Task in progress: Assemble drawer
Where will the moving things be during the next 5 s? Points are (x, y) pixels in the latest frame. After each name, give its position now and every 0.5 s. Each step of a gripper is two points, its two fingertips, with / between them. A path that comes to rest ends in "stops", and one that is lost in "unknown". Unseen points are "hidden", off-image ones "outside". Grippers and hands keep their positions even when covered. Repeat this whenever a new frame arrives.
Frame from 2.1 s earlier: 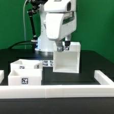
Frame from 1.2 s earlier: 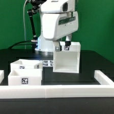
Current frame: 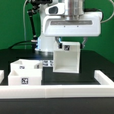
white drawer cabinet: (67, 57) (67, 57) (67, 57) (67, 57) (67, 57) (66, 57) (66, 57) (65, 58) (67, 61) (70, 64) (72, 66)
gripper: (62, 48)/(80, 48) (66, 42)/(83, 42) (68, 41)/(85, 41) (69, 42)/(84, 42) (71, 46)/(86, 46) (74, 47)/(83, 47) (78, 47)/(79, 47) (78, 47)/(79, 47) (81, 50)/(82, 50) (86, 53)/(87, 53) (90, 55)/(91, 55)

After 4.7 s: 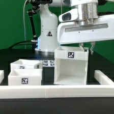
white drawer cabinet: (71, 66) (72, 67) (75, 66) (78, 65) (81, 65) (85, 66) (88, 68) (90, 70) (91, 71) stops
gripper: (88, 55)/(89, 54) (90, 55)/(91, 55) (90, 55)/(92, 55) (92, 56)/(94, 56) (92, 56)/(93, 56) (92, 56)/(92, 56) (94, 58)/(94, 58) (97, 60)/(97, 61) (97, 61)/(99, 61) (94, 57)/(105, 58) (90, 47)/(107, 46)

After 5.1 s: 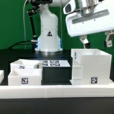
gripper: (90, 48)/(107, 47) (81, 49)/(102, 47) (76, 48)/(96, 45) (57, 46)/(77, 42) (38, 59)/(58, 56) (37, 61)/(56, 58) (32, 71)/(50, 69) (31, 78)/(49, 76) (31, 81)/(46, 79) (38, 80)/(40, 80) (39, 79)/(40, 79)

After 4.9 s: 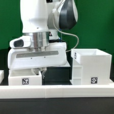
white drawer with knob: (25, 79) (30, 76) (34, 75) (37, 76) (42, 76) (47, 77) (52, 77) (55, 78) (57, 78) (62, 78) (64, 79)
gripper: (38, 80)/(40, 79) (44, 73)/(45, 73) (44, 74)/(45, 74) (43, 74)/(43, 74) (43, 74)/(43, 74) (41, 75)/(41, 74) (49, 75)/(49, 75) (51, 76)/(51, 76) (51, 77)/(51, 76) (55, 77)/(55, 76) (57, 77)/(57, 77)

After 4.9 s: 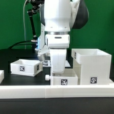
white drawer with knob: (64, 79) (65, 79) (66, 79) (67, 79) (69, 79) (70, 79) (72, 79) (72, 79) stops
gripper: (57, 78)/(57, 77) (57, 77)/(57, 77) (60, 77)/(59, 77) (59, 78)/(59, 77) (61, 77)/(61, 77) (62, 78)/(62, 77) (64, 78)/(64, 77) (64, 78)/(64, 77) (65, 74)/(64, 69) (56, 67)/(54, 62) (47, 71)/(46, 65)

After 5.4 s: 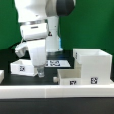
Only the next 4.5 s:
white drawer with knob: (72, 80) (72, 80) (73, 80) (75, 80) (80, 80) (80, 80) (84, 80) (88, 80) (89, 80) (89, 80)
gripper: (41, 76)/(40, 70) (48, 80)/(47, 73) (58, 83)/(57, 75) (59, 83)/(58, 76) (65, 83)/(62, 77) (66, 84)/(63, 77) (70, 84)/(66, 77) (74, 84)/(69, 78) (67, 84)/(62, 77) (50, 76)/(49, 70)

